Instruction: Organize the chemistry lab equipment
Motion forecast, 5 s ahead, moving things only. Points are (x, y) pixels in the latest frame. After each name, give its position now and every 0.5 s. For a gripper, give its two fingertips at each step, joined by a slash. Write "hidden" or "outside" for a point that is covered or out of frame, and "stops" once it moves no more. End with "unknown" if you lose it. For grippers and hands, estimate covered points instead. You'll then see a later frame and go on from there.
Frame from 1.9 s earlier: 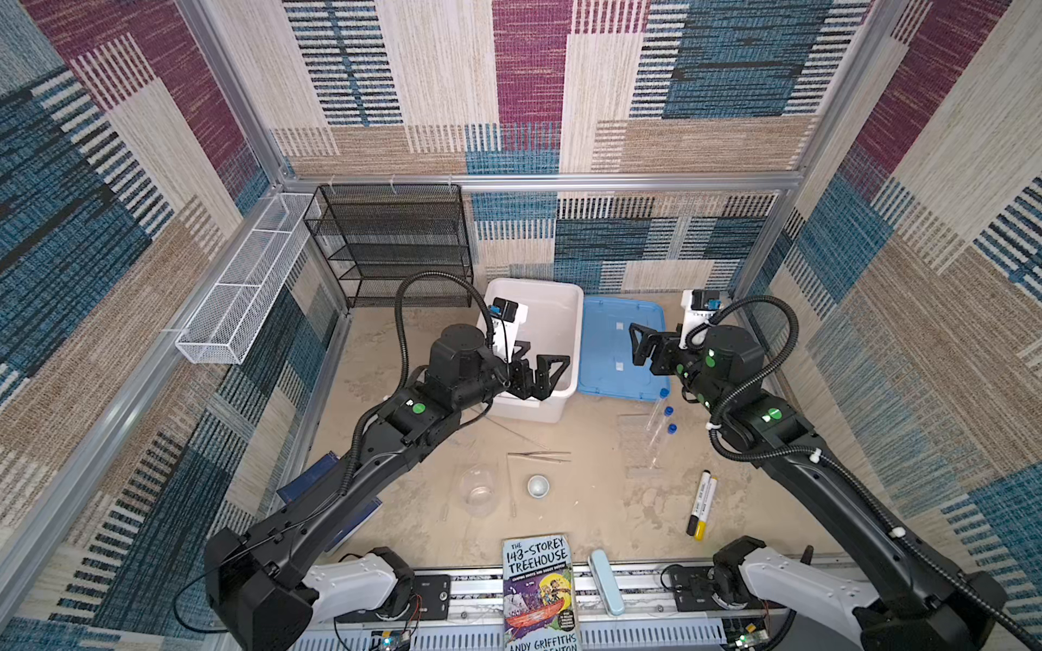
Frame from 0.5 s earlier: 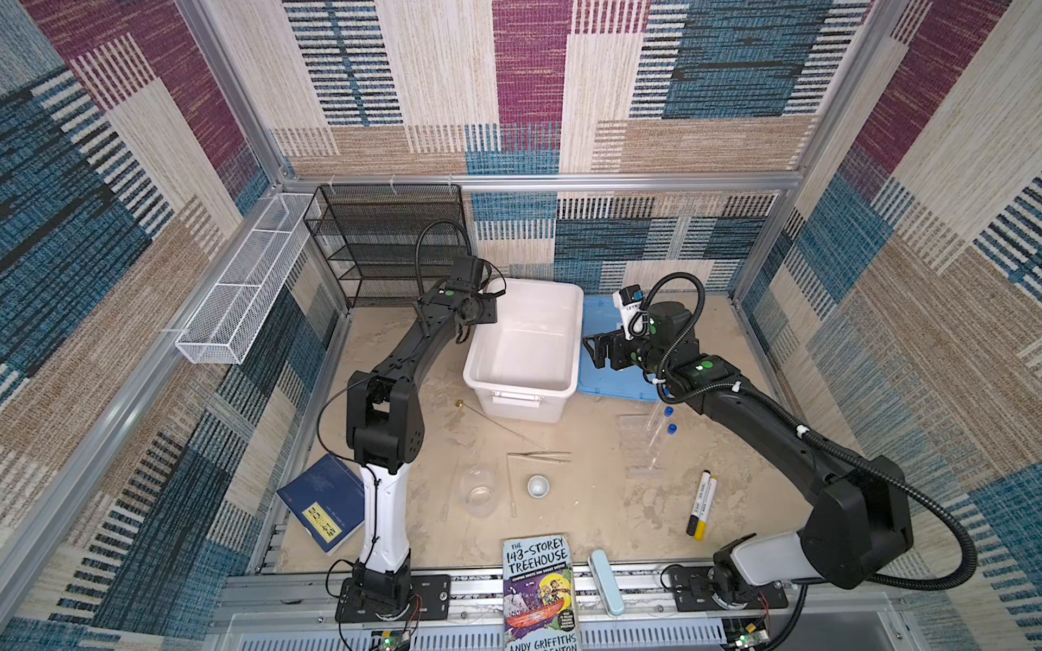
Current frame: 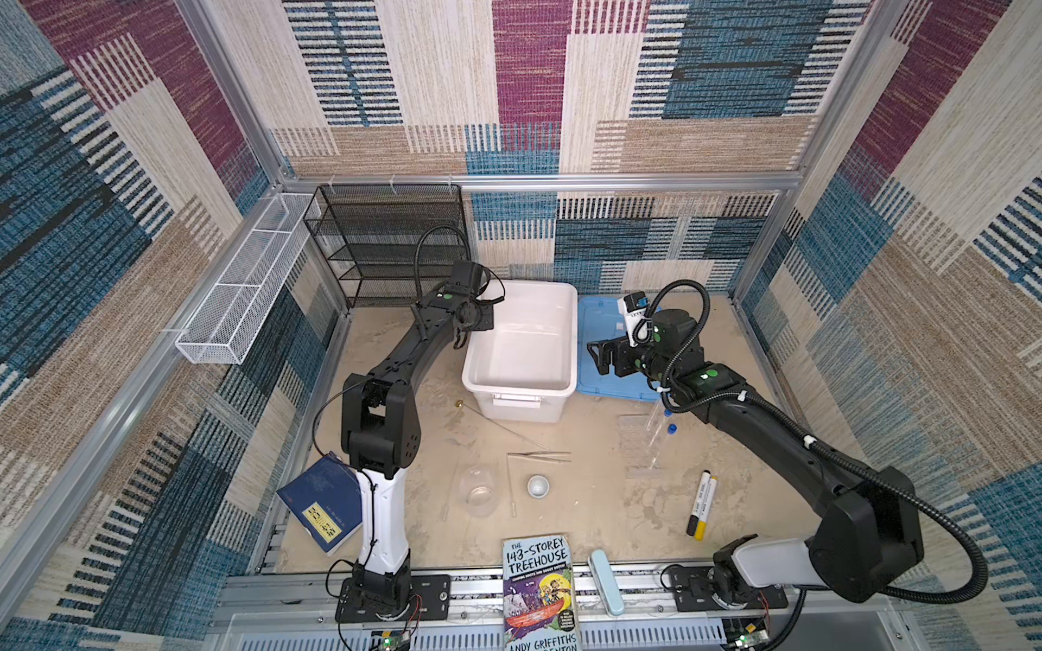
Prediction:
white plastic bin: (523, 347) (515, 350) (506, 353) (498, 356) (484, 354) (485, 355) (489, 360) (493, 362) (499, 360) (509, 353) (512, 352)
thin metal spatula: (497, 423) (491, 426) (486, 430) (480, 433) (480, 433) (479, 434) (477, 438) hidden hidden hidden (474, 441)
robot's left gripper: (473, 318)/(483, 317) (464, 329)/(469, 328) (449, 340)/(454, 338) (440, 348)/(444, 345) (428, 357)/(432, 353) (430, 362)/(433, 358) (432, 370)/(437, 361) (441, 387)/(463, 360) (487, 396)/(512, 374) (518, 393)/(547, 372) (485, 365)/(518, 356)
robot's right gripper: (589, 345)/(626, 335) (588, 342)/(625, 332) (585, 340)/(622, 331) (585, 343)/(621, 334) (587, 347)/(623, 338) (580, 355)/(613, 343) (576, 359)/(608, 347) (577, 360)/(608, 347) (581, 366)/(613, 352) (585, 355)/(619, 346) (585, 348)/(619, 340)

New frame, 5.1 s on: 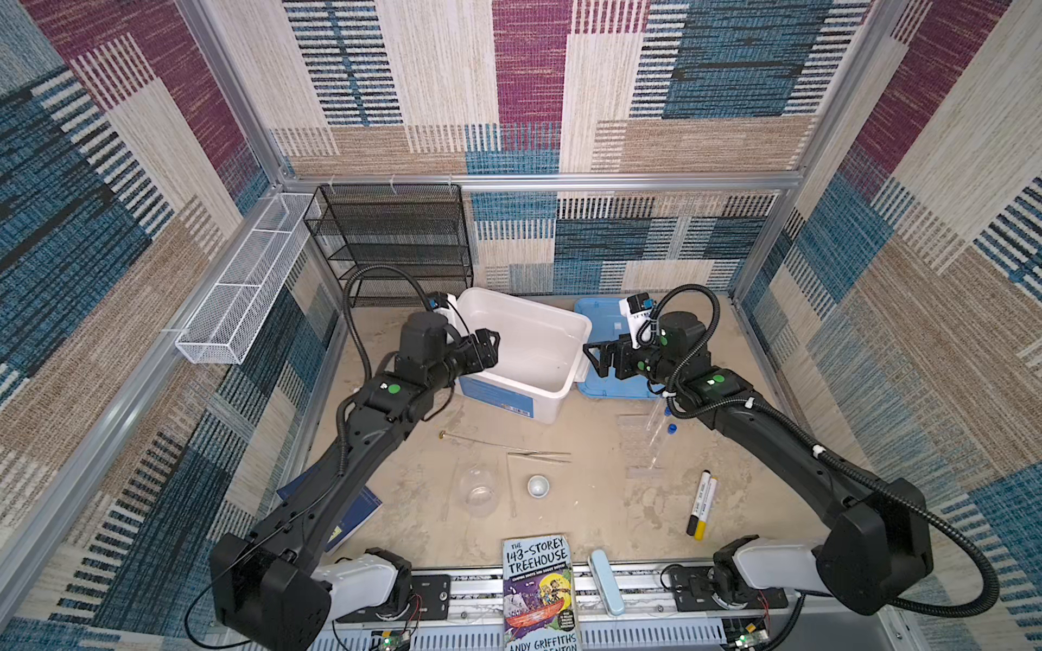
robot's left gripper: (465, 344)/(499, 336) (433, 319)/(464, 318) (428, 334)/(449, 335) (420, 354)/(436, 353) (416, 371)/(435, 365) (429, 374)/(448, 364) (415, 372)/(453, 355) (442, 406)/(483, 403) (453, 457)/(498, 466) (458, 478)/(503, 486) (461, 483)/(499, 490)
robot's right gripper: (585, 347)/(619, 338) (579, 355)/(610, 341) (576, 359)/(607, 345) (575, 361)/(605, 347) (573, 361)/(603, 347) (574, 361)/(604, 347) (579, 359)/(610, 343) (552, 395)/(578, 365) (534, 424)/(556, 389) (534, 437)/(554, 402) (532, 442)/(552, 406)

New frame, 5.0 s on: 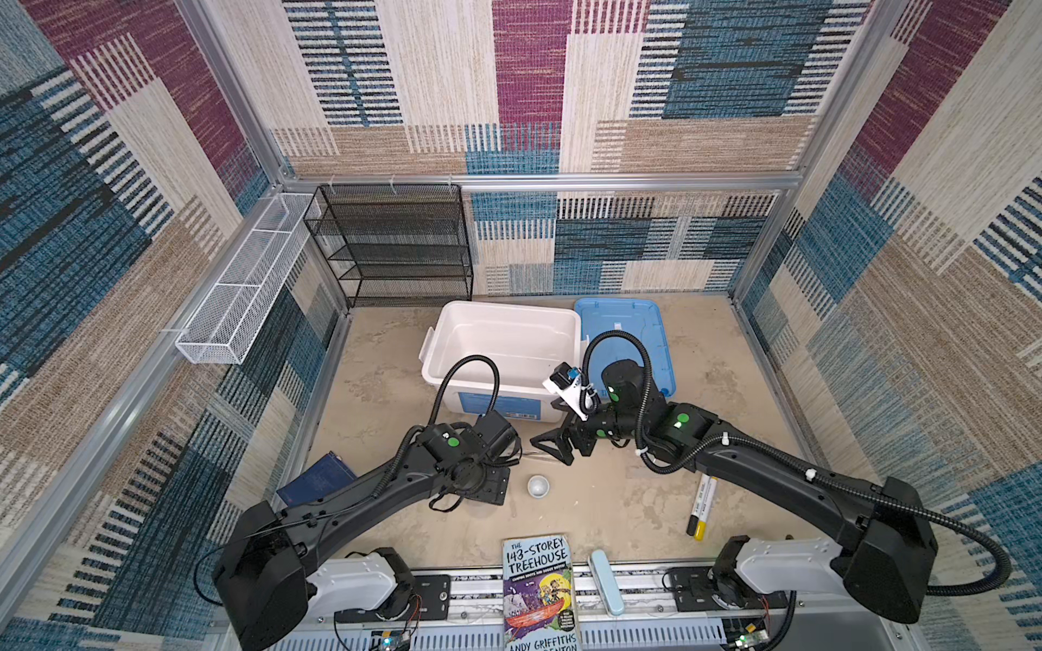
robot's left gripper: (461, 483)/(499, 490) (462, 486)/(496, 492) (454, 442)/(489, 443) (450, 352)/(485, 352) (468, 331)/(496, 329) (470, 340)/(498, 340) (472, 349)/(498, 349) (473, 347)/(500, 347) (473, 350)/(500, 350) (474, 354)/(501, 354) (473, 362)/(501, 362)
robot's right gripper: (532, 442)/(552, 406) (530, 443)/(550, 408) (529, 435)/(549, 401) (523, 383)/(552, 354) (515, 356)/(546, 337) (510, 337)/(541, 325) (510, 341)/(541, 329) (511, 346)/(543, 334) stops

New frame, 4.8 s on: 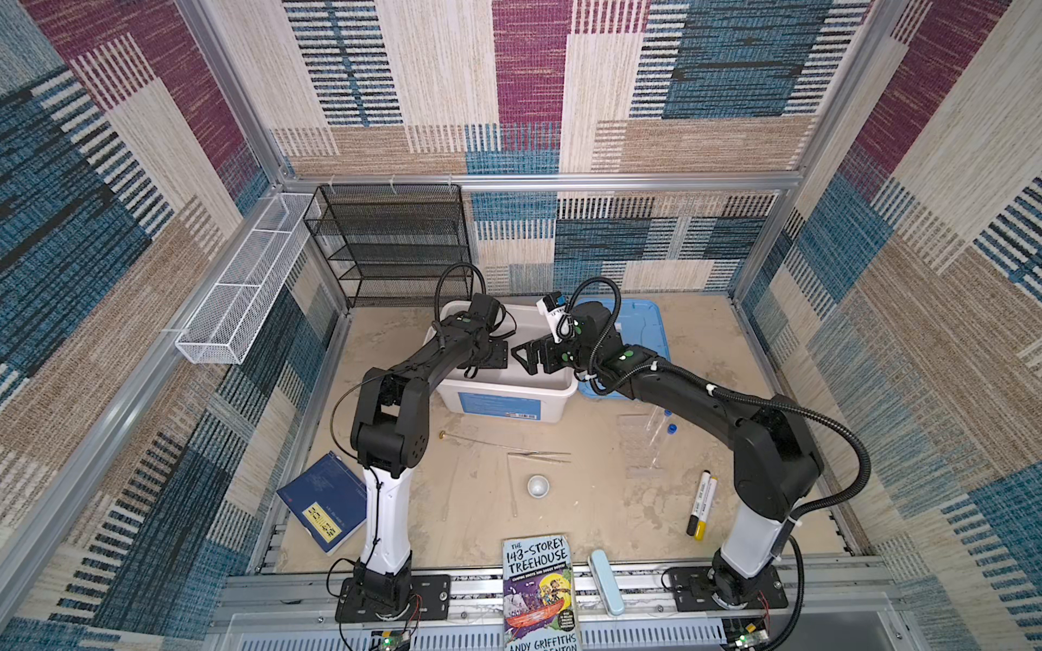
robot's left gripper: (473, 360)/(502, 360) (472, 364)/(503, 364) (470, 361)/(507, 360) (468, 348)/(506, 346) (456, 328)/(498, 325) (442, 343)/(488, 349) (466, 381)/(496, 408) (513, 440)/(531, 476) (532, 463)/(560, 489) (525, 471)/(555, 487) (524, 480)/(549, 493)
robot's right gripper: (512, 351)/(544, 339) (513, 350)/(544, 339) (514, 351)/(545, 339) (516, 348)/(548, 336) (527, 345)/(557, 324) (543, 367)/(571, 334) (551, 393)/(573, 354) (561, 421)/(583, 388) (573, 434)/(597, 411) stops

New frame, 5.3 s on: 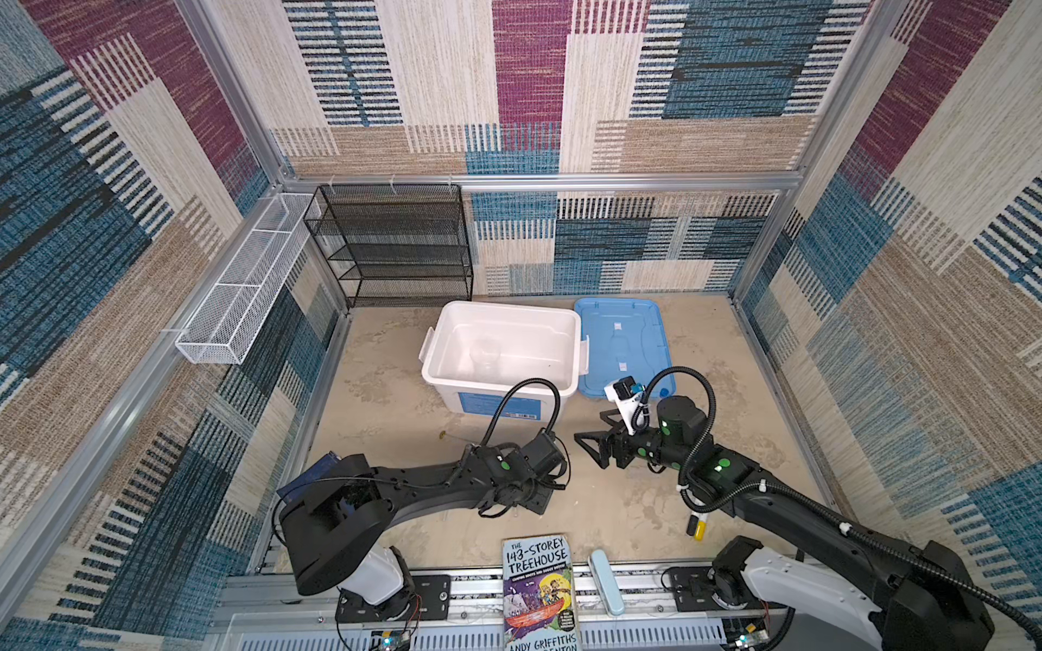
robot's left gripper: (525, 484)/(547, 495) (525, 482)/(547, 492) (527, 480)/(544, 487) (510, 436)/(528, 441) (482, 357)/(500, 359) (470, 354)/(487, 355) (459, 370)/(475, 372) (461, 379)/(478, 381) (468, 374)/(485, 375) (472, 379)/(487, 380) (474, 384)/(489, 385)
robot's right gripper: (575, 437)/(600, 417) (574, 438)/(599, 417) (573, 440)/(597, 420) (568, 433)/(590, 413) (543, 390)/(566, 370) (520, 364)/(545, 346) (519, 364)/(544, 347) (517, 364)/(541, 346) stops

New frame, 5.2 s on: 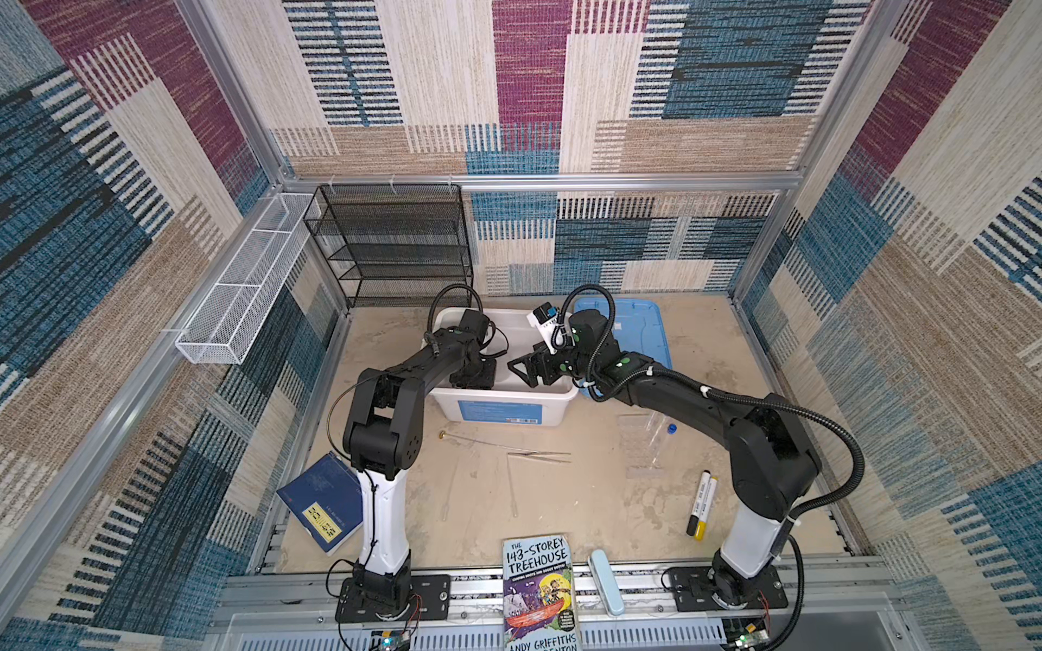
robot's left gripper: (475, 383)/(490, 384) (476, 382)/(492, 383) (474, 383)/(494, 384) (473, 380)/(496, 381) (471, 380)/(497, 382) (463, 364)/(501, 366) (451, 332)/(492, 343) (483, 360)/(500, 403) (499, 427)/(499, 456) (498, 441)/(497, 457) (499, 443)/(499, 455)
robot's right gripper: (509, 365)/(534, 348) (508, 365)/(533, 348) (508, 365)/(533, 348) (508, 365)/(533, 349) (508, 366)/(533, 349) (511, 360)/(536, 342) (525, 354)/(553, 328) (551, 380)/(576, 343) (567, 425)/(587, 379) (565, 442)/(580, 397) (566, 443)/(582, 398)

